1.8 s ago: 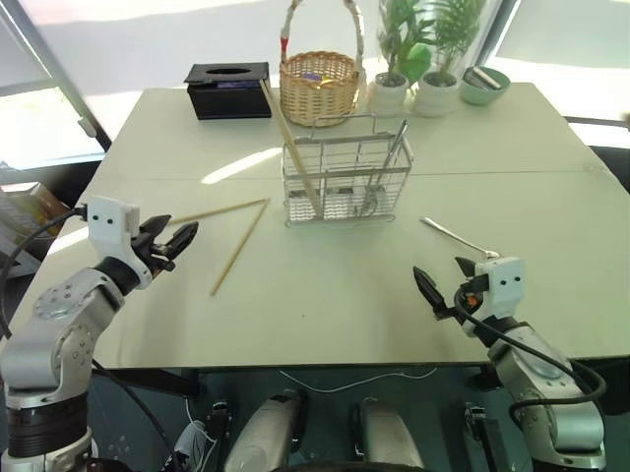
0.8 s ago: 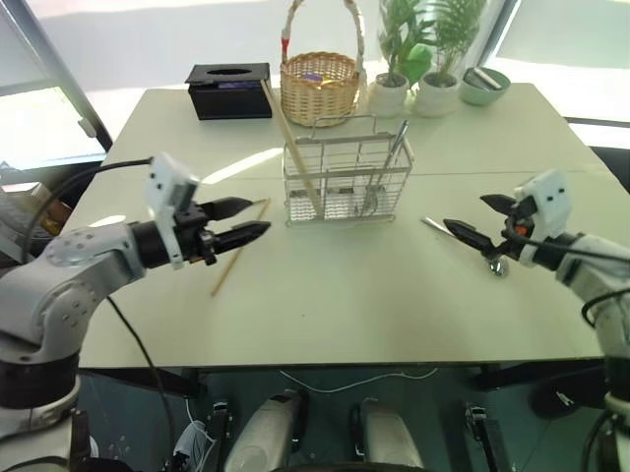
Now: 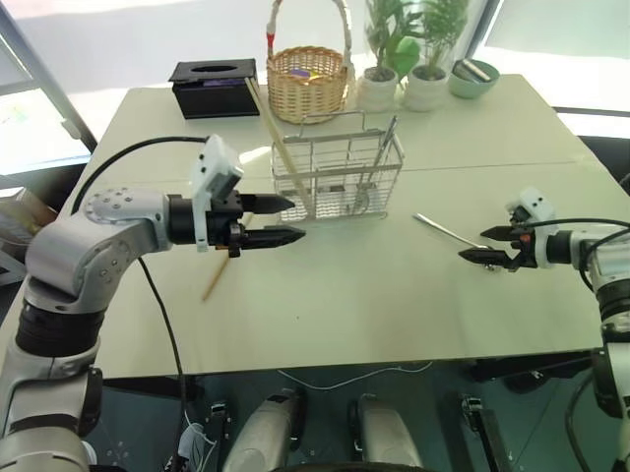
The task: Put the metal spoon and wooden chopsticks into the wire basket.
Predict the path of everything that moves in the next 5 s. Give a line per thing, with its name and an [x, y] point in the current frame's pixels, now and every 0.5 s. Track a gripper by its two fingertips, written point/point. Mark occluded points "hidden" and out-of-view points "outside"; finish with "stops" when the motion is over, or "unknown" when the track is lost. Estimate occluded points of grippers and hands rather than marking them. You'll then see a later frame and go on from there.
metal spoon: [460, 241] [464, 244] [499, 184] [443, 94] [380, 122] [374, 162] [377, 161] [375, 162] [378, 163] [383, 163] [388, 163]
left gripper: [295, 205]/[306, 233] [295, 204]/[305, 233] [292, 192]/[303, 220] [281, 169]/[295, 195] [273, 155]/[288, 180] [258, 149]/[275, 174] [243, 195]/[257, 206] [252, 232]/[264, 236] [245, 237]/[258, 240] [233, 235]/[247, 239] [220, 233]/[236, 237]
right gripper: [458, 254]/[479, 234] [461, 249]/[470, 239] [497, 188]/[500, 184] [441, 109]/[447, 104] [374, 110]/[392, 106] [408, 95]/[435, 81] [408, 202]/[429, 180] [397, 276]/[413, 250] [394, 290]/[409, 263] [393, 293]/[408, 266] [393, 296]/[407, 268]

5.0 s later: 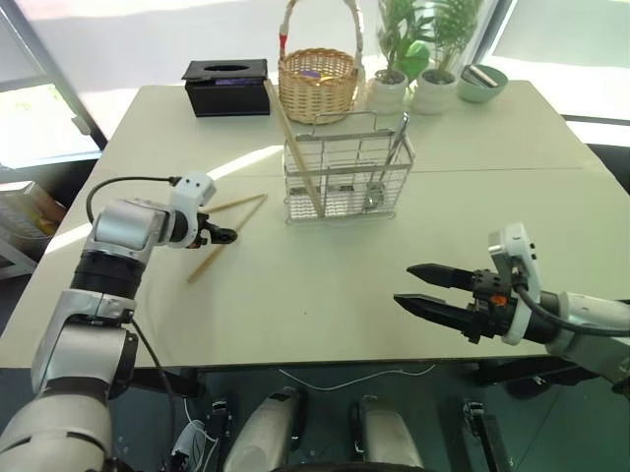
wooden chopstick: [227, 239] [224, 236] [220, 122] [269, 55] [298, 100] [303, 135] [308, 142] [313, 142] stops
wooden chopstick: [205, 211] [178, 197] [165, 189] [164, 189] [163, 189] [163, 189] [163, 189] [169, 186] stops
left gripper: [220, 233]/[236, 237] [224, 229]/[233, 232] [217, 94]/[223, 96] [266, 29]/[272, 33] [296, 65]/[323, 72] [274, 60]/[317, 70] [170, 74]/[213, 89] [136, 146]/[176, 157] [135, 187]/[168, 196] [142, 200]/[174, 209] [141, 202]/[172, 212]
right gripper: [393, 296]/[407, 268] [392, 294]/[406, 266] [392, 292]/[406, 265] [394, 289]/[409, 262] [396, 282]/[413, 258] [398, 275]/[414, 252] [398, 275]/[414, 252] [400, 283]/[416, 260] [407, 287]/[423, 265] stops

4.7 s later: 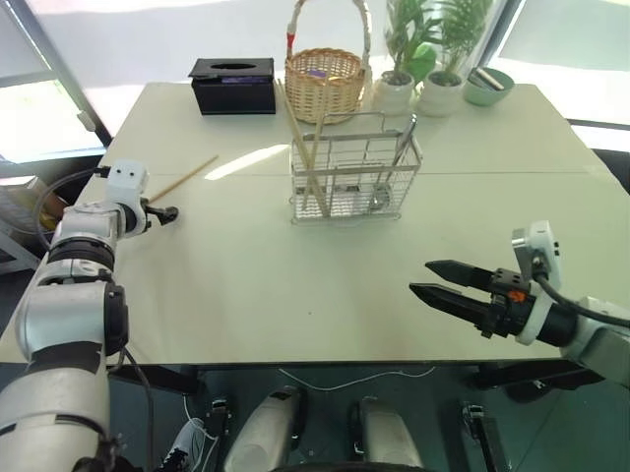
wooden chopstick: [172, 187] [170, 186] [172, 187] [172, 187] [173, 187] [173, 186] [173, 187] [180, 191] [186, 107] [256, 43] [340, 58]
left gripper: [146, 203]/[177, 212] [138, 202]/[168, 211] [146, 202]/[176, 212] [142, 199]/[178, 206] [137, 202]/[171, 210] [140, 204]/[172, 212] [148, 203]/[177, 212] [166, 208]/[177, 212] [181, 146]/[188, 148] [253, 76]/[259, 79] [326, 89]/[333, 93]
right gripper: [408, 285]/[424, 264] [408, 288]/[422, 265] [408, 285]/[424, 264] [411, 281]/[427, 260] [415, 279]/[432, 259] [418, 277]/[435, 258] [415, 274]/[433, 255] [416, 273]/[434, 255] [417, 273]/[434, 255] [417, 273]/[435, 255] [424, 266]/[444, 250]

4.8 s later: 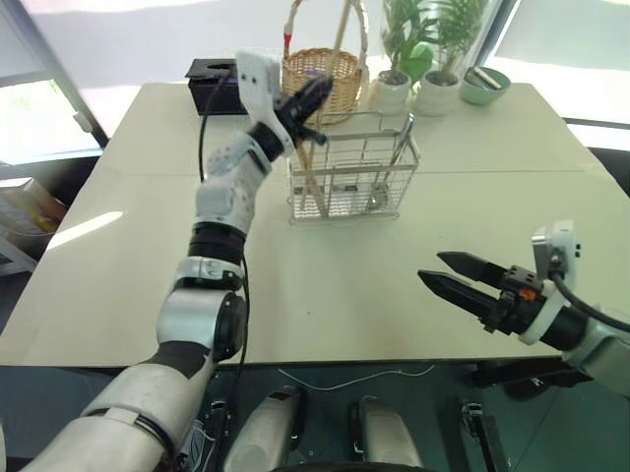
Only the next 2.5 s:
wooden chopstick: [335, 55] [347, 61] [340, 100] [333, 125] [334, 132] [337, 143]
left gripper: [326, 77]/[333, 80] [327, 108]/[333, 112] [317, 121]/[342, 136] [306, 121]/[343, 142] stops
right gripper: [417, 271]/[437, 254] [434, 259]/[455, 244] [439, 250]/[462, 236] [438, 248]/[461, 235] [437, 249]/[459, 237] [436, 254]/[458, 239]

